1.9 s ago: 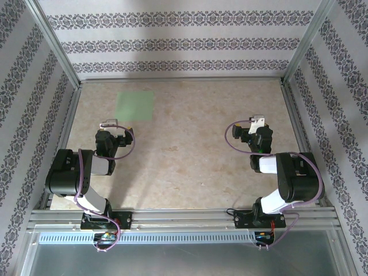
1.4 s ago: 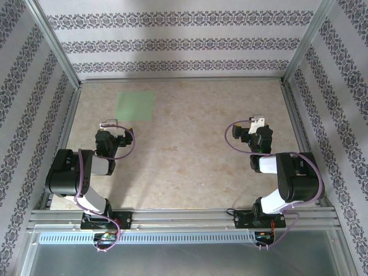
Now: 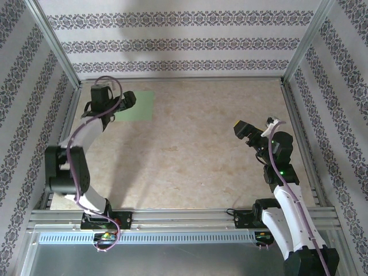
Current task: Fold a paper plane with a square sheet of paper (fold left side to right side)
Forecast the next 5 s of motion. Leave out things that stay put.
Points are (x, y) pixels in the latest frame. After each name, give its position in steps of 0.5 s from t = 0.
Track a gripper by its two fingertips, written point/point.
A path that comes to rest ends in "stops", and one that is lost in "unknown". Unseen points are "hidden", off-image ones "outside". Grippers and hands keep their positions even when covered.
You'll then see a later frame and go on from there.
green square paper sheet: (135, 105) (137, 108) (139, 111) (144, 116) (161, 131) (171, 141) stops
robot's left gripper: (114, 102)/(131, 96) (132, 109)/(145, 101) (138, 114)/(152, 107) (148, 127)/(162, 120) (168, 145)/(183, 137) (175, 153)/(190, 144) (158, 150)/(171, 141) (156, 153)/(165, 147) (156, 157)/(164, 152) stops
robot's right gripper: (237, 121)/(250, 128) (235, 124)/(248, 130) (235, 125)/(247, 132) (235, 126)/(248, 133) (235, 127)/(248, 135) (232, 127)/(246, 136) (193, 125)/(211, 125) (172, 131)/(187, 128) (172, 134)/(189, 130) (169, 139)/(184, 134) (169, 144)/(177, 141)

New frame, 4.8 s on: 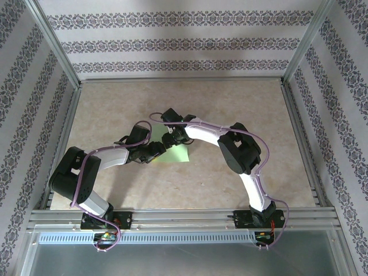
green square paper sheet: (170, 143) (171, 144) (186, 132) (185, 132) (184, 133) (185, 141) (181, 154) (178, 160) (178, 160) (181, 159) (184, 159)
robot's left gripper: (157, 156)/(164, 152) (152, 147)/(161, 142) (149, 134)/(158, 129) (163, 120)/(165, 123) (174, 126)/(174, 126) (174, 131)/(174, 131) (167, 154)/(167, 154) (164, 157)/(164, 157) (165, 154)/(168, 153) (172, 148)/(179, 146) (177, 152)/(185, 150)
robot's right gripper: (169, 144)/(179, 139) (172, 144)/(177, 143) (183, 133)/(186, 132) (190, 131)/(191, 130) (185, 135)/(186, 133) (195, 129)/(205, 127) (201, 142)/(205, 143) (194, 154)/(195, 154) stops

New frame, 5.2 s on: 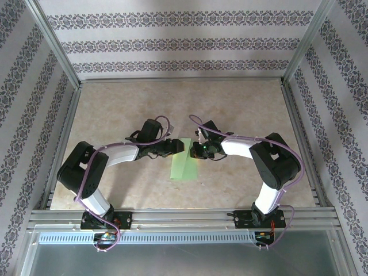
robot's left gripper: (178, 152)/(185, 150) (181, 150)/(182, 150) (182, 149)/(182, 149) (182, 149)/(182, 149) (178, 146)/(182, 145) (171, 152)/(178, 150) (174, 156)/(182, 155) (176, 158)/(182, 157) stops
robot's right gripper: (192, 155)/(193, 155) (192, 153)/(193, 153) (198, 147)/(205, 149) (187, 151)/(192, 154) (190, 154)/(190, 154) (191, 154)/(191, 154) (191, 156)/(191, 156) (191, 155)/(193, 156) (201, 147)/(208, 149) (207, 148)/(214, 150) (207, 148)/(214, 150)

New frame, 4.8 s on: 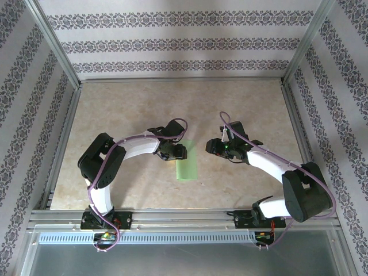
robot's left gripper: (176, 158)/(184, 158) (176, 159)/(184, 158) (176, 159)/(184, 158) (176, 159)/(184, 158) (176, 158)/(184, 158) (176, 159)/(184, 158) (176, 159)/(184, 159) (175, 159)/(184, 159) (174, 158)/(184, 158) (184, 151)/(185, 151) (180, 159)/(181, 159)
robot's right gripper: (207, 148)/(214, 150) (206, 148)/(213, 151) (205, 151)/(212, 153) (203, 151)/(210, 154) (200, 153)/(206, 155) (193, 155)/(197, 156) (193, 156)/(195, 157) (192, 160)/(193, 160) stops

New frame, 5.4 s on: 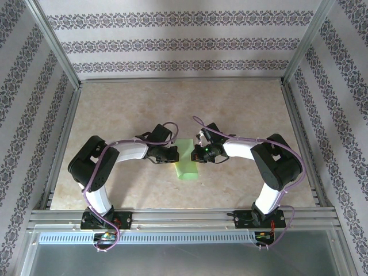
robot's left gripper: (177, 160)/(177, 160) (169, 158)/(169, 158) (181, 159)/(181, 159) (181, 162)/(181, 162) (181, 161)/(182, 161) (181, 162)/(181, 162) (181, 162)/(181, 162) (177, 169)/(177, 169) (174, 177)/(174, 177) (179, 167)/(179, 167) (180, 173)/(180, 173)
robot's right gripper: (192, 160)/(192, 160) (192, 160)/(192, 160) (192, 160)/(192, 160) (192, 160)/(192, 160) (191, 158)/(192, 158) (182, 153)/(182, 153) stops

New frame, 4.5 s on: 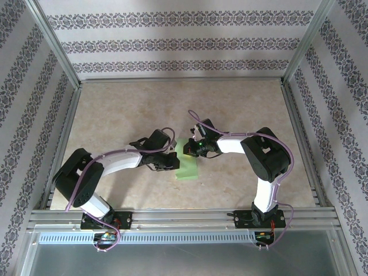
robot's left gripper: (179, 168)/(179, 168) (180, 173)/(180, 173) (178, 180)/(178, 180) (174, 160)/(175, 160) (180, 161)/(180, 161) (181, 163)/(181, 163) (183, 164)/(183, 164) (183, 163)/(183, 163) (182, 157)/(183, 156) (182, 155)/(182, 155) (179, 152)/(180, 152)
robot's right gripper: (184, 153)/(184, 153) (184, 153)/(184, 153) (184, 153)/(184, 153) (184, 153)/(184, 153) (184, 153)/(184, 153) (184, 152)/(185, 153) (191, 152)/(192, 152) (190, 171)/(190, 171) stops

